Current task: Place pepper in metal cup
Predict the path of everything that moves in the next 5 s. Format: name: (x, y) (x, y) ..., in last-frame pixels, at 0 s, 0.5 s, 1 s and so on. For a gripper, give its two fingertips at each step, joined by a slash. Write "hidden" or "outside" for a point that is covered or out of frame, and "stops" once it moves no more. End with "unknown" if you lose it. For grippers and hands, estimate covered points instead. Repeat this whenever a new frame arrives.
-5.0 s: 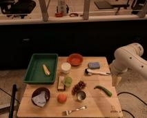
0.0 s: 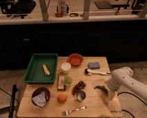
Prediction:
green chili pepper: (104, 90) (102, 91) (101, 92) (99, 92) (98, 93) (96, 94) (95, 94) (93, 95) (92, 96) (90, 96) (89, 97)
robot's right gripper: (110, 100)/(106, 85) (109, 100)/(105, 85) (109, 99)/(105, 86) (107, 95)/(105, 89) (107, 93)/(106, 91) (106, 92)/(106, 91) (104, 92)/(104, 91) (101, 93)/(101, 92) (99, 94)/(98, 93) (96, 95)/(96, 94) (93, 96)/(93, 94)

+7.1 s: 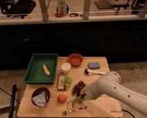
robot's right gripper: (83, 98)/(82, 96) (82, 96)/(82, 94) (82, 94)/(81, 93) (83, 98)/(79, 90) (86, 102)/(78, 86) (87, 102)/(78, 85) (87, 101)/(78, 85) (87, 101)/(78, 85) (87, 101)/(78, 84) (87, 100)/(78, 83) (87, 99)/(79, 83)

